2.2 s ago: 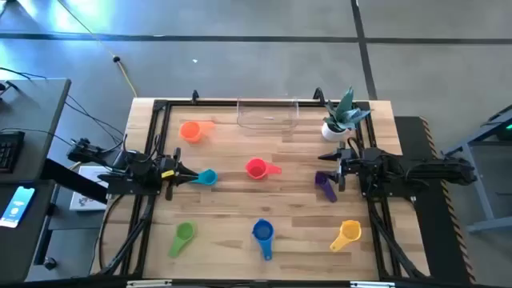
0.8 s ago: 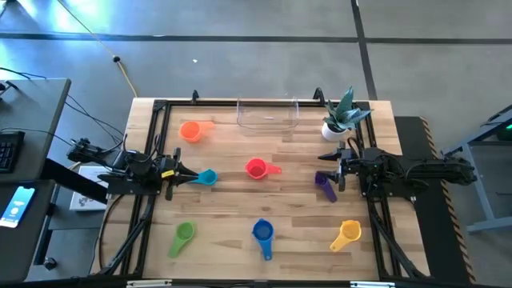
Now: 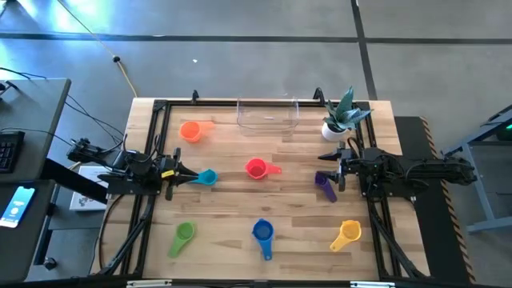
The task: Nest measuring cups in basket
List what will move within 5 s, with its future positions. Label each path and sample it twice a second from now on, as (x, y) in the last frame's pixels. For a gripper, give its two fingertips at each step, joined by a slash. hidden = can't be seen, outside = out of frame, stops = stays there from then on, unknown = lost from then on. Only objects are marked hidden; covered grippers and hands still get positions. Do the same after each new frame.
robot's left gripper: (199, 176)/(198, 178) (199, 175)/(199, 177) (199, 172)/(199, 173) (199, 163)/(199, 164) (188, 138)/(188, 139) (179, 118)/(180, 119) (210, 124)/(211, 126) (202, 123)/(203, 125) (195, 127)/(200, 130) (196, 134)/(200, 137) (193, 135)/(198, 138)

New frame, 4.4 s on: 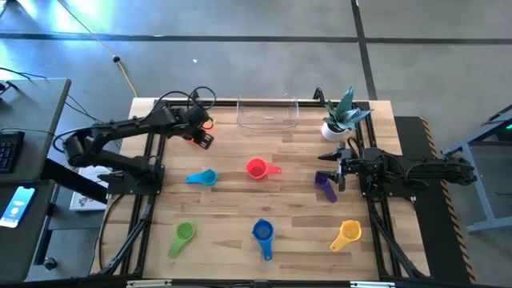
orange measuring cup: (194, 130) (194, 130) (194, 131) (194, 135) (201, 149) (207, 162) (217, 183) (226, 205) (227, 209) stops
robot's left gripper: (196, 134)/(201, 137) (193, 135)/(198, 137) (195, 137)/(199, 140) (196, 139)/(197, 140) (201, 145)/(201, 145) (210, 170)/(210, 170) (221, 201)/(221, 201) (226, 216)/(226, 216) (225, 217)/(225, 217) (228, 219)/(229, 223) (228, 219)/(229, 223)

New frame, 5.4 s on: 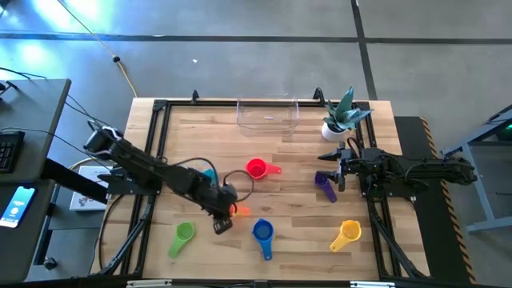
robot's left gripper: (228, 215)/(229, 218) (231, 185)/(233, 187) (235, 168)/(237, 169) (235, 164)/(237, 166) (231, 161)/(233, 163) (216, 151)/(218, 154) (203, 149)/(205, 152) (201, 145)/(202, 147) stops
robot's right gripper: (316, 172)/(317, 159) (316, 172)/(317, 158) (316, 167)/(317, 157) (327, 138)/(328, 132) (337, 133)/(335, 124) (308, 132)/(311, 121) (274, 140)/(280, 128) (254, 157)/(259, 144) (255, 168)/(258, 155) (258, 166)/(261, 156) (261, 163)/(262, 162)

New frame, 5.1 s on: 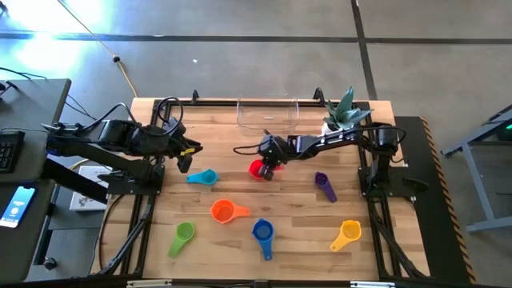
red measuring cup: (263, 169) (254, 171) (245, 183) (236, 195) (227, 207) stops
robot's left gripper: (201, 145)/(202, 148) (201, 145)/(202, 148) (200, 142)/(202, 145) (200, 142)/(202, 145) (200, 142)/(202, 145) (200, 142)/(202, 145) (200, 142)/(202, 145) (200, 142)/(202, 145) (201, 147)/(202, 149) (201, 156)/(202, 159) (201, 158)/(202, 160)
robot's right gripper: (261, 163)/(261, 162) (251, 165)/(251, 165) (234, 177)/(234, 177) (227, 193)/(227, 193) (226, 199)/(226, 199) (227, 200)/(227, 200) (227, 199)/(228, 198) (226, 200)/(228, 197) (228, 200)/(232, 196) (256, 213)/(260, 209) (268, 223)/(273, 219)

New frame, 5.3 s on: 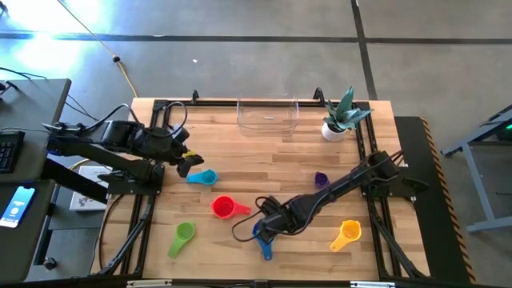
dark blue measuring cup: (263, 236) (263, 236) (266, 234) (260, 226) (248, 213) (235, 199) (232, 196) (230, 202) (229, 205) stops
robot's left gripper: (202, 159)/(204, 161) (205, 161)/(207, 163) (204, 168)/(205, 170) (199, 178)/(200, 181) (199, 178)/(200, 180) (199, 176)/(201, 178) (202, 162)/(204, 163) stops
robot's right gripper: (269, 226)/(274, 222) (269, 229)/(273, 225) (269, 225)/(270, 224) (266, 219)/(266, 219) (247, 203)/(247, 203) (230, 184)/(230, 184) (229, 186)/(229, 186) (227, 196)/(227, 196) stops

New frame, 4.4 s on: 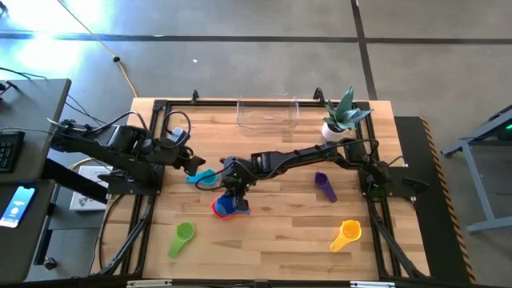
yellow measuring cup: (347, 234) (347, 234) (347, 234) (347, 234) (347, 234) (347, 234) (347, 234) (347, 234) (341, 233) (333, 232) (320, 226)
robot's left gripper: (203, 160)/(205, 161) (203, 160)/(205, 161) (203, 160)/(205, 162) (201, 171)/(203, 174) (199, 181)/(199, 184) stops
robot's right gripper: (225, 198)/(225, 197) (225, 199)/(225, 196) (234, 195)/(234, 191) (253, 196)/(256, 193) (286, 214)/(290, 212) (313, 225)/(319, 223) (327, 223)/(335, 222) (336, 224)/(344, 224) (339, 226)/(347, 226) (337, 228)/(337, 228) (309, 220)/(309, 220)

